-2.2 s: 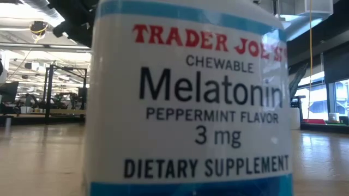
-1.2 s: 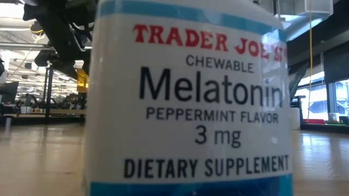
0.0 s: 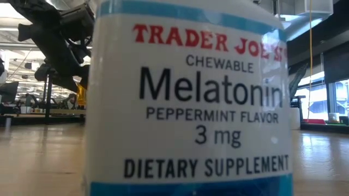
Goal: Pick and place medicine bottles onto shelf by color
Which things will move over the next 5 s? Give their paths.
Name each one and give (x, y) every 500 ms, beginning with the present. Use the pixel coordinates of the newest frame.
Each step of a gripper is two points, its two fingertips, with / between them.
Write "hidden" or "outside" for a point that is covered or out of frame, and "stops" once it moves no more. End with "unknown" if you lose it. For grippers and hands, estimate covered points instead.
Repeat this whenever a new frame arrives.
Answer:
robot's left gripper: (83, 91)/(94, 91) (84, 96)/(95, 96) (84, 95)/(95, 95) (84, 95)/(95, 95) (83, 96)/(95, 96) (83, 96)/(95, 96) (82, 96)/(94, 96) (80, 96)/(96, 97) (82, 90)/(97, 91) (83, 78)/(98, 78) (97, 58)/(106, 55)

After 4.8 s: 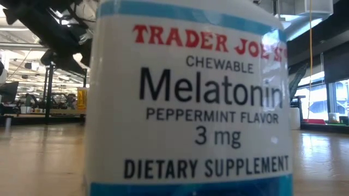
robot's left gripper: (88, 72)/(100, 70) (101, 49)/(106, 42) (97, 54)/(98, 46) (79, 77)/(80, 75) (75, 82)/(82, 83) (76, 91)/(86, 91) (75, 95)/(87, 97) (77, 93)/(89, 96) (85, 95)/(96, 95) (85, 77)/(95, 79) (95, 74)/(103, 68)

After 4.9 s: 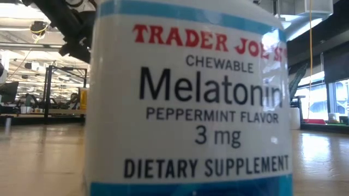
robot's left gripper: (99, 65)/(108, 59) (83, 90)/(92, 90) (82, 93)/(91, 96) (80, 92)/(90, 95) (89, 80)/(98, 82) (82, 88)/(89, 86) (85, 95)/(92, 96) (89, 93)/(95, 95) (87, 92)/(94, 95) (94, 64)/(100, 62) (59, 52)/(57, 41)

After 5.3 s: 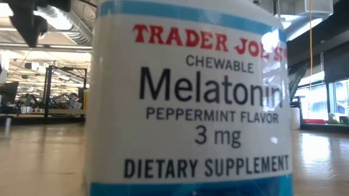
white and blue melatonin bottle: (190, 98) (190, 98) (190, 98) (190, 98) (190, 98) (190, 98) (176, 100) (160, 103) (120, 69) (121, 33) (136, 44)
robot's left gripper: (34, 46)/(30, 29) (21, 45)/(18, 28) (17, 41)/(0, 23) (9, 38)/outside (12, 38)/outside (12, 38)/outside (12, 38)/outside (12, 38)/outside (12, 38)/outside (22, 38)/(1, 21) (50, 38)/(44, 25)
robot's right gripper: outside outside outside outside outside outside/(152, 32) (143, 42)/(118, 105) (102, 90)/(125, 120) (86, 66)/(107, 92) (99, 20)/(109, 37) (142, 48)/(145, 54)

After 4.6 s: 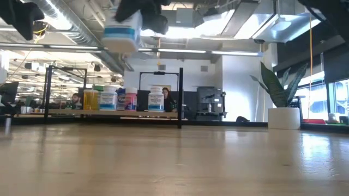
white and blue melatonin bottle: (123, 26) (140, 49) (146, 71) (140, 87) (137, 93) (139, 94) (139, 95) (140, 97) stops
robot's left gripper: (29, 38)/(9, 22) (54, 40)/(52, 27) (63, 45)/(66, 35) (64, 45)/(66, 36) (64, 45)/(66, 36) (64, 45)/(66, 36) (63, 45)/(65, 36) (63, 45)/(65, 36) (63, 45)/(65, 36) (39, 51)/(42, 42) (18, 59)/(25, 54)
robot's right gripper: (113, 20)/(120, 34) (145, 53)/(147, 58) (142, 69)/(144, 72) (134, 88)/(137, 90) (134, 95)/(137, 95) (134, 96)/(138, 96) (135, 96)/(139, 96) (135, 96)/(140, 96) (134, 91)/(139, 91) (139, 73)/(143, 75) (133, 36)/(137, 40)

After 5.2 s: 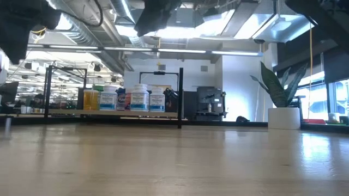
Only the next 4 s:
robot's left gripper: (17, 63)/(22, 58) (4, 84)/(7, 82) outside (13, 91)/outside (11, 87)/outside outside outside outside outside

